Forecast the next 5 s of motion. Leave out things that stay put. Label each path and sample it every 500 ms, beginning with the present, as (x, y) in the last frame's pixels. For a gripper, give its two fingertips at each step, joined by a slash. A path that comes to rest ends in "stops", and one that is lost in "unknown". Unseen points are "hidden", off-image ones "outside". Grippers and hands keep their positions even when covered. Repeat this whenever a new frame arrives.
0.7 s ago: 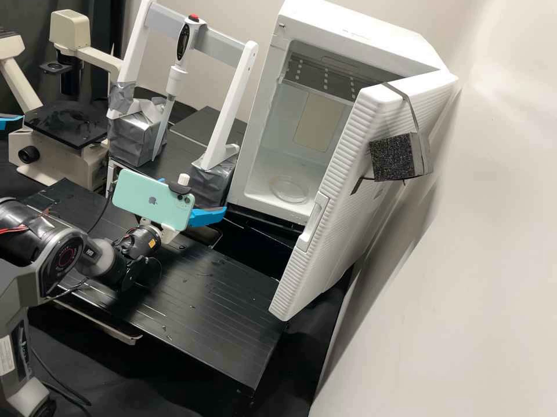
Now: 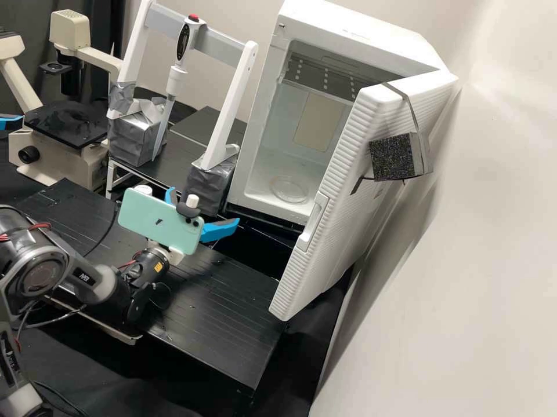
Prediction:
robot's right gripper: (240, 223)/(176, 192) (293, 248)/(234, 205) (320, 216)/(262, 175) (317, 199)/(261, 162) (307, 210)/(254, 176) (298, 200)/(267, 180) (299, 198)/(268, 179) (299, 199)/(268, 180) (299, 198)/(268, 180) (307, 201)/(275, 181) (314, 195)/(281, 173)

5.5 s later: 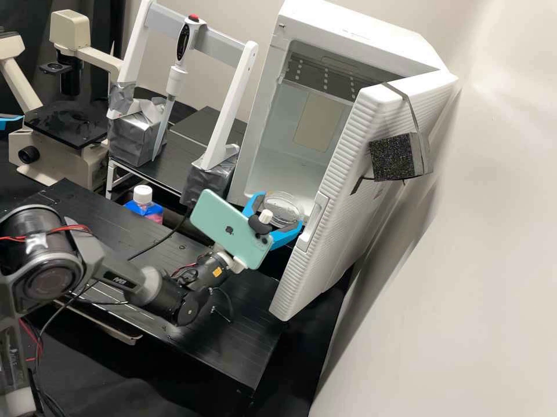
clear petri dish: (282, 209) (182, 177) (120, 146) (57, 114) hidden hidden hidden hidden hidden hidden hidden
robot's right gripper: (301, 225)/(267, 198) (202, 186)/(158, 170) (121, 136)/(70, 134) (87, 110)/(39, 113) (74, 105)/(28, 104) (86, 111)/(44, 109) (84, 111)/(43, 110) (91, 107)/(51, 107) (93, 109)/(53, 109) (103, 111)/(43, 111) (107, 112)/(39, 111)

